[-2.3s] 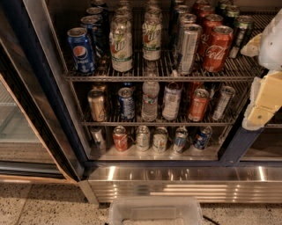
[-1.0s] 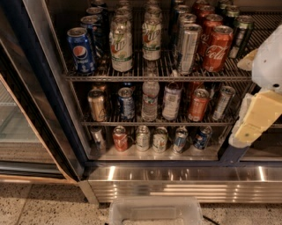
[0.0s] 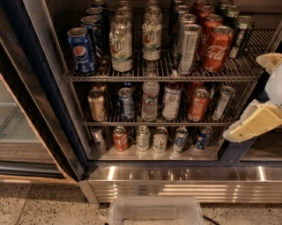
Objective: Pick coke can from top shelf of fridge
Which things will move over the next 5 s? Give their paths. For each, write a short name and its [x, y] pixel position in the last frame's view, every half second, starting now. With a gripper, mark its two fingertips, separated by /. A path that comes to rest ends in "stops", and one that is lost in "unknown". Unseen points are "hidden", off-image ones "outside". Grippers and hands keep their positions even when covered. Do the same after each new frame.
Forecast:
robot gripper: [226, 135]/[258, 59] [220, 124]/[258, 53] [214, 113]/[257, 47] [210, 103]/[259, 41] [211, 96]/[263, 36] [203, 93]/[261, 38] [198, 85]/[257, 36] [196, 79]/[257, 34] [195, 77]/[258, 35] [196, 74]/[260, 34] [198, 68]/[264, 32]

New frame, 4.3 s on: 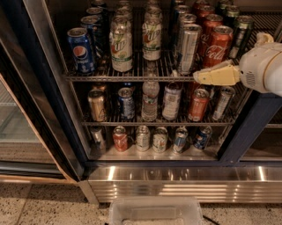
robot gripper: [195, 76]/[258, 35] [197, 70]/[263, 33] [200, 64]/[267, 30] [204, 59]/[254, 33] [204, 59]/[253, 34] [202, 61]/[258, 33] [200, 62]/[260, 32] [210, 55]/[243, 37] [223, 47]/[227, 45] [223, 47]/[226, 45] [209, 55]/[238, 39]

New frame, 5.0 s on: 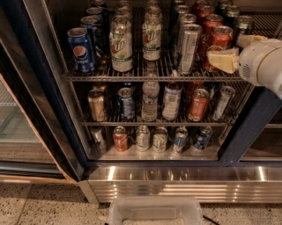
robot gripper: [209, 55]/[238, 39] [201, 63]/[260, 33] [201, 62]/[260, 32] [203, 57]/[250, 33] [203, 52]/[245, 32] [203, 50]/[239, 31] [200, 52]/[235, 33] [200, 51]/[234, 33] [201, 50]/[235, 32] [203, 49]/[237, 31] [204, 48]/[236, 31]

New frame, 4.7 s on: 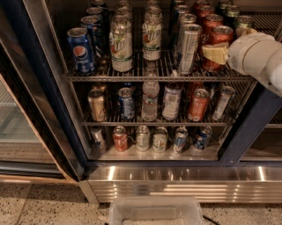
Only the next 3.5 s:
red Coca-Cola can: [217, 48] [217, 48] [218, 47] [218, 46] [219, 45] [221, 45] [222, 46] [223, 42]
robot gripper: [203, 49]/[238, 31] [204, 47]/[235, 31] [205, 46]/[233, 30] [206, 44]/[232, 29] [208, 43]/[234, 28] [210, 43]/[236, 27] [210, 43]/[236, 28] [212, 37]/[238, 22]

